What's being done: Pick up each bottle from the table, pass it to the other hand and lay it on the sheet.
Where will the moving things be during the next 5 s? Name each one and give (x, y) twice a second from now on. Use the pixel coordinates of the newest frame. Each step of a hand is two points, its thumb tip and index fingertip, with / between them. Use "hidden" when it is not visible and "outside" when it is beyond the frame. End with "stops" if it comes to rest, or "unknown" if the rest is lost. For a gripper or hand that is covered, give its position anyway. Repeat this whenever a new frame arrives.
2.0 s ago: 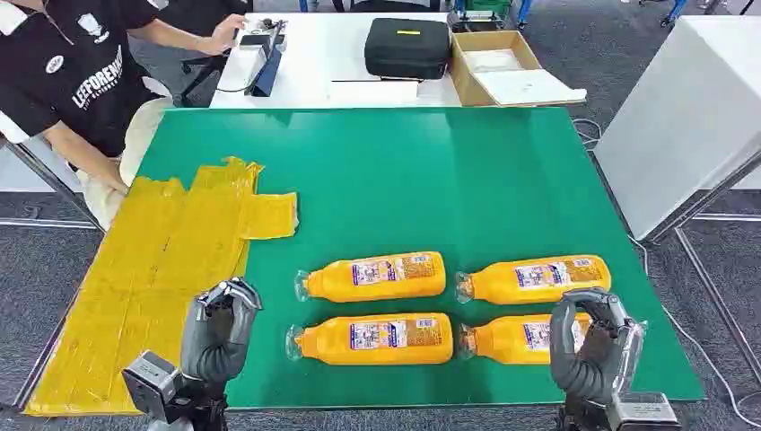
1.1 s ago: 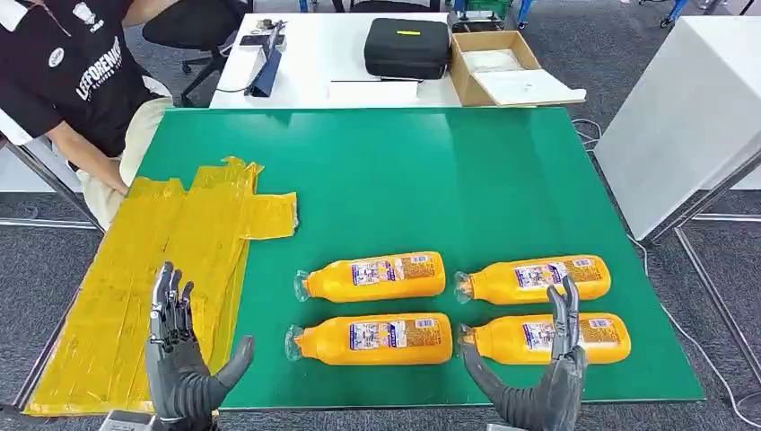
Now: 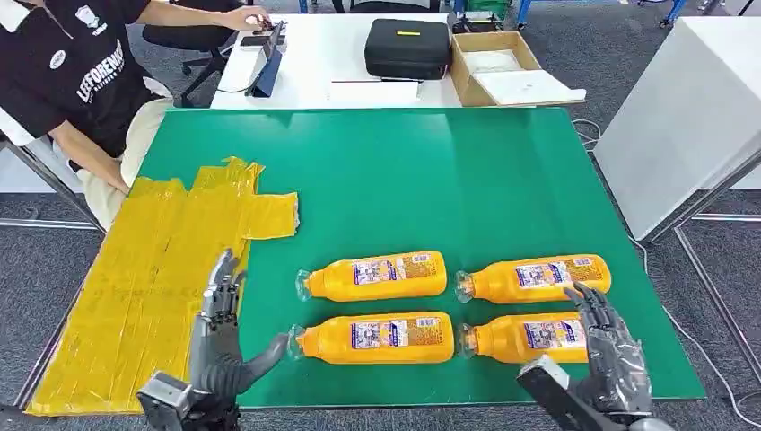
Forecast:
orange juice bottle: (547, 339) (547, 339) (547, 339) (546, 338) (544, 333) (541, 330) (537, 328) (535, 330) (535, 342) (527, 338) (521, 339)
orange juice bottle: (536, 280) (536, 280) (536, 280) (536, 280) (536, 280) (536, 280) (534, 277) (529, 272) stops
orange juice bottle: (372, 339) (372, 339) (372, 339) (372, 339) (372, 339) (372, 339) (372, 339) (371, 337) (370, 339) (361, 338) (353, 338)
left robot hand: (284, 337)/(228, 251) (297, 330)/(246, 251) (297, 324)/(250, 252) (294, 319)/(247, 251) (291, 314)/(243, 251) (288, 312)/(241, 251) (289, 311)/(243, 251) (288, 311)/(242, 255) (284, 312)/(238, 260) (284, 313)/(239, 263) (281, 313)/(233, 264)
right robot hand: (559, 363)/(567, 289) (601, 345)/(621, 268) (594, 351)/(604, 280) (591, 351)/(598, 281) (579, 348)/(592, 285) (560, 348)/(574, 291) (550, 348)/(561, 294) (550, 350)/(553, 295) (551, 361)/(551, 305) (549, 361)/(548, 314) (545, 362)/(545, 314)
human hand on the left: (128, 191)/(131, 199) (128, 187)/(130, 195) (124, 174)/(127, 186) (120, 135)/(121, 155) (110, 122)/(116, 136) (103, 110)/(113, 123) (107, 109)/(116, 119) (109, 114)/(120, 116) (114, 110)/(122, 113) (106, 108)/(117, 114) (103, 112)/(112, 119)
human hand on the right: (256, 27)/(270, 21) (238, 11)/(246, 5) (133, 98)/(128, 116) (127, 121)/(136, 137) (122, 116)/(135, 132) (115, 115)/(134, 120) (111, 99)/(122, 120) (124, 101)/(129, 116) (127, 101)/(133, 113) (107, 98)/(121, 118) (109, 108)/(124, 121)

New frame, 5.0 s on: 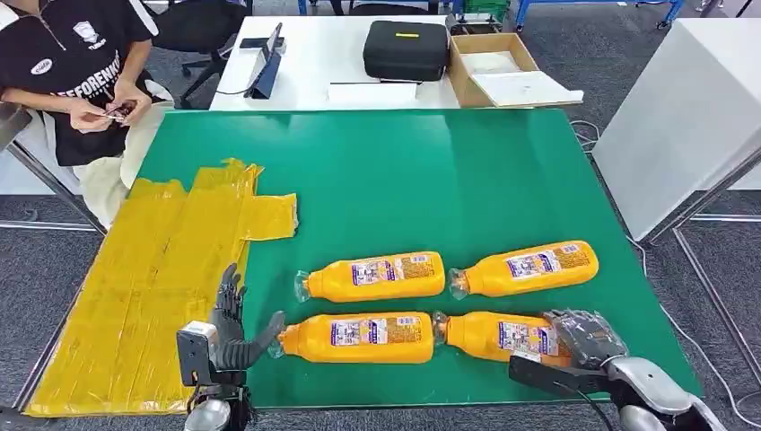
orange juice bottle: (521, 339) (495, 307) (469, 274) (444, 242) (399, 246) (354, 251) (316, 254) (303, 249) (297, 242) (268, 242) (221, 248)
left robot hand: (281, 313)/(233, 264) (300, 310)/(258, 249) (319, 307)/(284, 234) (338, 304)/(309, 219) (343, 297)/(314, 210) (348, 291)/(319, 201) (348, 282)/(320, 196) (331, 263)/(304, 203) (323, 248)/(297, 201) (296, 251)/(277, 202) (250, 266)/(243, 210)
right robot hand: (545, 362)/(545, 314) (503, 335)/(523, 293) (461, 309)/(502, 272) (420, 282)/(480, 251) (392, 290)/(437, 246) (365, 298)/(394, 240) (340, 304)/(356, 235) (328, 299)/(343, 230) (319, 292)/(337, 224) (349, 296)/(386, 231) (403, 310)/(469, 249)
human hand on the left: (103, 112)/(112, 119) (103, 112)/(111, 118) (102, 113)/(110, 117) (101, 113)/(109, 117) (104, 114)/(112, 118) (107, 115)/(114, 119) (111, 116)/(118, 121) (116, 121)/(124, 126) stops
human hand on the right: (109, 108)/(124, 121) (108, 107)/(122, 119) (107, 106)/(121, 117) (106, 105)/(120, 116) (113, 107)/(124, 117) (119, 109)/(129, 118) (126, 112)/(133, 120) (134, 116)/(140, 124) (135, 118)/(144, 125) (132, 117)/(142, 124) (127, 115)/(136, 123)

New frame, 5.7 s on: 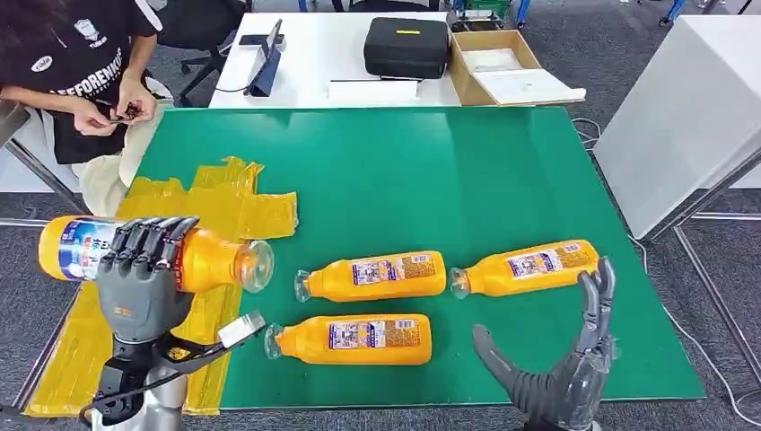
orange juice bottle: (155, 256) (168, 269) (202, 287) (210, 295) (198, 297) (188, 293) (197, 259) (200, 255) (199, 255) (199, 254) (199, 235)
left robot hand: (185, 286)/(195, 220) (200, 296)/(206, 234) (231, 310)/(236, 254) (237, 319)/(244, 266) (226, 317)/(229, 263) (224, 307)/(208, 246) (224, 306)/(208, 243) (246, 300)/(200, 245) (256, 292)/(199, 236) (262, 284)/(203, 224) (268, 277)/(211, 215)
right robot hand: (479, 329)/(585, 275) (501, 326)/(617, 278) (509, 320)/(627, 271) (512, 318)/(627, 268) (511, 316)/(623, 266) (507, 315)/(615, 264) (503, 320)/(608, 268) (539, 304)/(612, 245) (562, 304)/(597, 239) (568, 304)/(573, 236) (552, 296)/(547, 231)
human hand on the right: (120, 112)/(128, 121) (120, 112)/(128, 122) (122, 114)/(129, 123) (126, 115)/(132, 123) (133, 116)/(137, 124) (138, 118)/(145, 124) (133, 116)/(140, 124) (118, 107)/(130, 120) (117, 107)/(127, 120) (135, 140)/(130, 157) (168, 189)/(141, 215)

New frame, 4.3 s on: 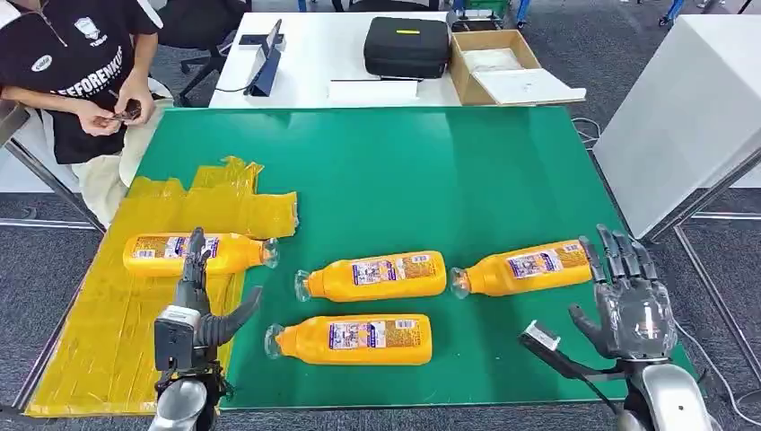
orange juice bottle: (199, 254) (199, 254) (200, 180) (209, 144) (217, 133) stops
orange juice bottle: (528, 269) (528, 269) (527, 267) (525, 265) (526, 265) (527, 265) (526, 264) (526, 263) (522, 245) (517, 221) (486, 222)
left robot hand: (259, 288)/(200, 229) (266, 278)/(209, 217) (269, 278)/(212, 218) (271, 278)/(216, 219) (271, 275)/(217, 219) (270, 279)/(218, 225) (270, 284)/(220, 231) (270, 281)/(219, 230) (268, 283)/(218, 233) (267, 287)/(218, 237) (291, 292)/(253, 235)
right robot hand: (573, 307)/(584, 238) (559, 299)/(557, 233) (540, 291)/(534, 226) (532, 287)/(524, 230) (539, 286)/(535, 235) (554, 284)/(556, 235) (556, 283)/(559, 238) (555, 284)/(561, 241) (552, 276)/(564, 230) (548, 266)/(567, 216) (494, 268)/(529, 227)
human hand on the right: (119, 110)/(127, 121) (159, 185)/(133, 210) (173, 154)/(161, 177) (138, 120)/(144, 143) (114, 103)/(127, 120) (121, 112)/(128, 126) (128, 115)/(135, 128) (126, 113)/(133, 126) (123, 109)/(132, 122) stops

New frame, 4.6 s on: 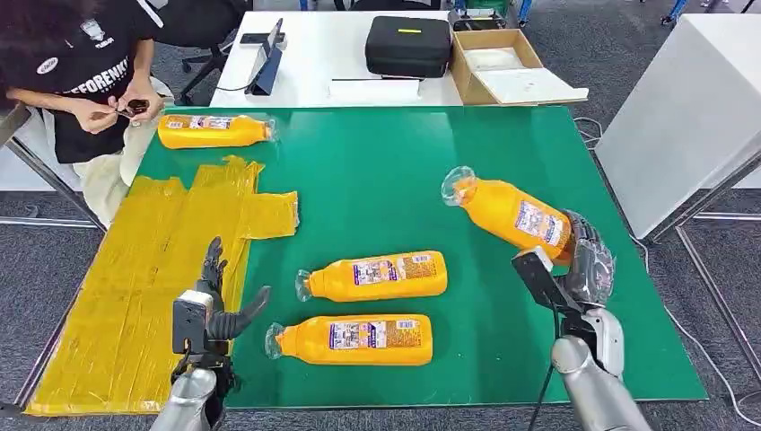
orange juice bottle: (516, 217) (478, 223) (441, 230) (411, 234) (385, 236) (373, 244) (448, 219) (485, 192) (404, 194) (327, 202) (303, 199)
left robot hand: (266, 288)/(218, 238) (297, 294)/(262, 234) (328, 299)/(307, 230) (342, 292)/(325, 220) (346, 277)/(325, 205) (329, 252)/(301, 170) (326, 267)/(297, 176) (325, 274)/(296, 183) (327, 278)/(297, 187) (330, 269)/(294, 186) (327, 253)/(287, 181)
right robot hand: (547, 264)/(567, 213) (481, 268)/(519, 230) (415, 272)/(471, 248) (381, 276)/(441, 250) (369, 279)/(423, 243) (366, 288)/(414, 244) (415, 262)/(474, 242) (447, 234)/(509, 216) (398, 238)/(444, 195) (345, 250)/(375, 192) (329, 251)/(355, 193)
human hand on the left: (113, 110)/(118, 116) (114, 109)/(119, 115) (115, 109)/(120, 115) (118, 112)/(123, 117) (121, 118)/(128, 121) (126, 119)/(133, 125) (130, 119)/(137, 124) (127, 111)/(133, 117) stops
human hand on the right: (121, 105)/(132, 118) (123, 105)/(133, 118) (124, 105)/(134, 118) (130, 110)/(139, 121) (138, 118)/(147, 126) (143, 120)/(152, 126) (143, 117)/(152, 125) (138, 112)/(147, 124) stops

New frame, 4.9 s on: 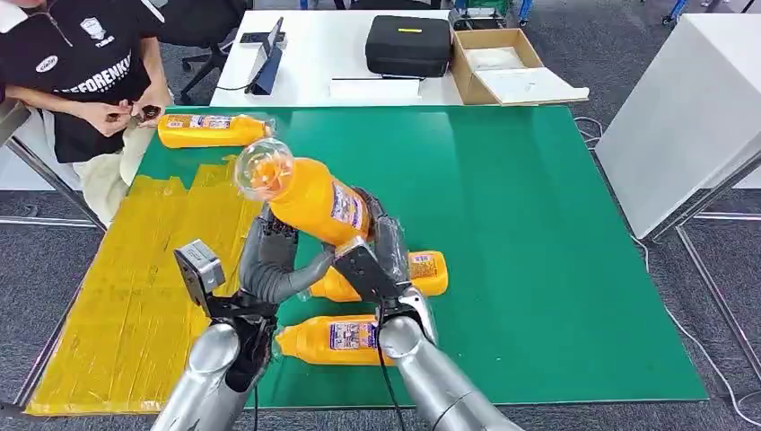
orange juice bottle: (307, 195) (287, 214) (267, 232) (252, 234) (250, 231) (243, 229) (203, 230) (178, 262) (93, 282) (143, 293) (172, 299)
left robot hand: (329, 252)/(289, 181) (318, 255)/(281, 179) (307, 258)/(273, 177) (294, 252)/(269, 197) (291, 248)/(269, 201) (288, 245)/(263, 196) (255, 237)/(220, 197) (196, 295)/(168, 226) (128, 300)/(97, 242) (167, 314)/(156, 256) (193, 322)/(186, 265)
right robot hand: (332, 248)/(359, 191) (320, 264)/(340, 205) (308, 280)/(321, 220) (297, 283)/(309, 224) (295, 282)/(308, 223) (289, 296)/(316, 215) (330, 310)/(380, 224) (408, 325)/(492, 254) (419, 336)/(502, 261) (420, 338)/(502, 265) (416, 331)/(498, 258)

